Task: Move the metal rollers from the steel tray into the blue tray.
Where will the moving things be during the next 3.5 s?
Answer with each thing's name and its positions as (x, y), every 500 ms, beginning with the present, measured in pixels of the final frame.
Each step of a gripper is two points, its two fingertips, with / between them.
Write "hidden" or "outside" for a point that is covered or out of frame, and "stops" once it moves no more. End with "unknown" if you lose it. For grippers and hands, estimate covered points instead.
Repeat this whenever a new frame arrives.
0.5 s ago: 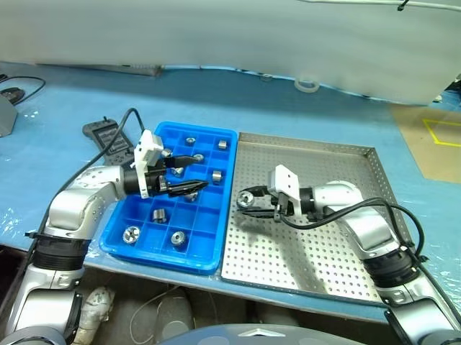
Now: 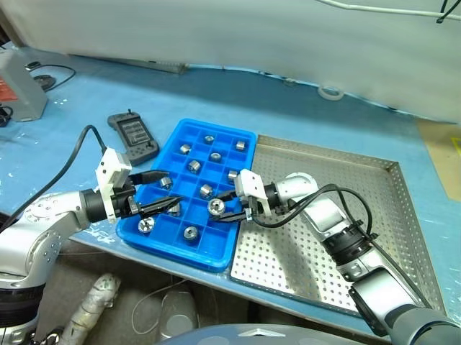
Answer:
metal roller: (216, 208) (214, 212) (212, 217) (203, 221) (207, 221) stops
left gripper: (182, 198)/(169, 173) (199, 181)/(185, 159) (215, 164)/(202, 145) (241, 152)/(226, 135) (241, 156)/(225, 139) (248, 155)/(230, 138) (246, 155)/(229, 138) (246, 158)/(229, 142)
right gripper: (212, 218)/(214, 198) (231, 198)/(243, 179) (251, 177)/(272, 161) (294, 164)/(326, 156) (292, 156)/(324, 147) (297, 155)/(330, 147) (298, 152)/(330, 146) (302, 155)/(334, 149)

